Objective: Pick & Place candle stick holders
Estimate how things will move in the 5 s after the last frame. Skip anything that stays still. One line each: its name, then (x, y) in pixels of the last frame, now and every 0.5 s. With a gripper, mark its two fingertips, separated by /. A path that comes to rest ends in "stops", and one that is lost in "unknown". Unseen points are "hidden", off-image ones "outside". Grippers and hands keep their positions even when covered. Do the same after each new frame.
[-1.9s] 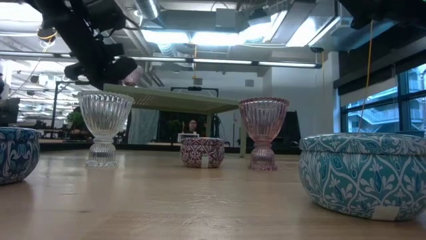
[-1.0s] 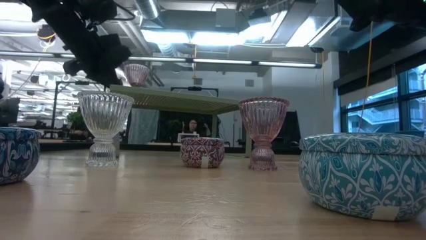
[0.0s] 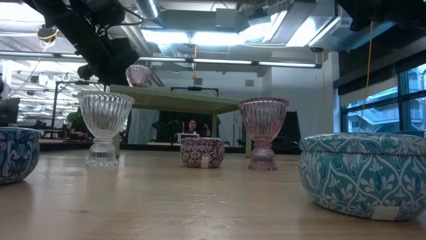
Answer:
pink glass candle holder: (138, 81) (142, 81) (145, 82) (147, 82) (150, 83) (153, 83) stops
robot's left gripper: (130, 94)/(130, 94) (134, 98)/(134, 98) (137, 96)/(137, 96) (135, 94)/(135, 94) (143, 97)/(143, 97) (144, 95)/(144, 95) (133, 74)/(133, 74) (130, 43)/(130, 43) (103, 56)/(104, 46) (82, 101)/(86, 94) (86, 102)/(91, 96)

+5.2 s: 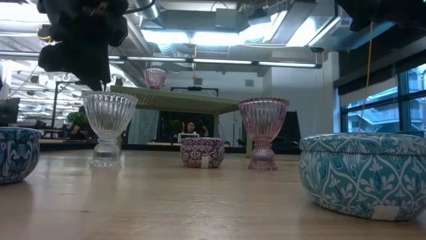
clear glass candle holder: (109, 128) (108, 128) (108, 103) (110, 71) (111, 40) (119, 59) (124, 69) (125, 73) (126, 77) stops
robot's left gripper: (99, 92)/(106, 84) (89, 108)/(96, 102) (87, 116)/(89, 114) (95, 66)/(96, 65) (105, 31)/(106, 31) (113, 51)/(114, 51) (117, 59)/(118, 59) (117, 62)/(118, 62) (121, 70)/(122, 70) stops

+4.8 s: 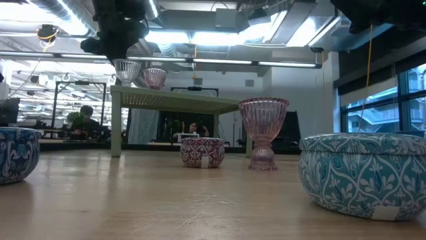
robot's left gripper: (120, 71)/(121, 70) (120, 74)/(121, 73) (121, 73)/(122, 73) (121, 74)/(125, 73) (122, 74)/(126, 72) (125, 60)/(129, 58) (128, 21)/(130, 19) (144, 25)/(145, 24) (158, 32)/(158, 31) (175, 54)/(175, 54) (175, 58)/(175, 58)
robot's right gripper: outside outside outside outside outside outside outside outside (330, 5)/(323, 13) (318, 6)/(308, 17) (304, 34)/(288, 47)

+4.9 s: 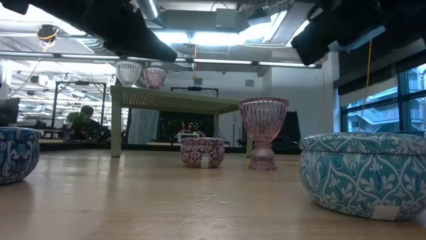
pink glass candle holder: (264, 133) (264, 133) (264, 133) (264, 133) (264, 132) (269, 126) (258, 88) (226, 55) (213, 58) (205, 70) (203, 81)
robot's left gripper: (175, 58)/(175, 58) (175, 59)/(176, 58) (175, 58)/(176, 58) (175, 59)/(175, 58) (175, 59)/(175, 59) (175, 59)/(175, 58) (167, 48)/(167, 47) (145, 20)/(145, 18) (144, 19)/(144, 18) (146, 21)/(145, 20) (145, 24)/(144, 23)
robot's right gripper: (306, 32)/(291, 45) (289, 62)/(274, 74) (278, 86)/(264, 95) (281, 97)/(267, 105) (283, 116)/(270, 120) (284, 110)/(281, 111) (264, 70)/(263, 70) (229, 44)/(229, 44) (214, 50)/(214, 49) (205, 67)/(205, 67) (205, 77)/(205, 77)

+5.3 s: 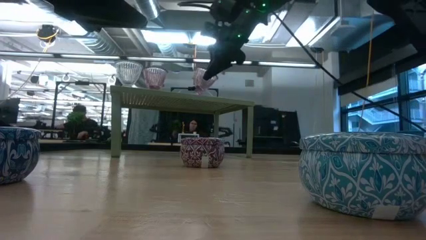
pink glass candle holder: (203, 81) (203, 80) (204, 80) (208, 76) (216, 72) (222, 77) stops
robot's right gripper: (206, 79)/(205, 79) (209, 79)/(208, 79) (210, 80)/(208, 80) (212, 78)/(211, 78) (230, 71)/(228, 70) (231, 71)/(229, 71) (230, 74)/(227, 73) (230, 74)/(225, 72) (227, 68)/(222, 66) (235, 44)/(231, 45) (253, 24)/(249, 28)

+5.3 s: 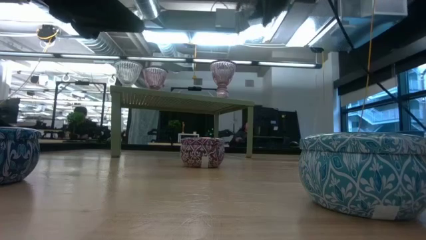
robot's left gripper: (143, 28)/(142, 27) (144, 32)/(143, 31) (150, 31)/(150, 30) stops
robot's right gripper: (269, 22)/(264, 28) (260, 53)/(258, 56) (242, 74)/(243, 77) (230, 86)/(233, 89) (226, 87)/(229, 90) (225, 84)/(227, 87) (224, 87)/(226, 90) (222, 85)/(227, 89) (222, 84)/(227, 88) stops

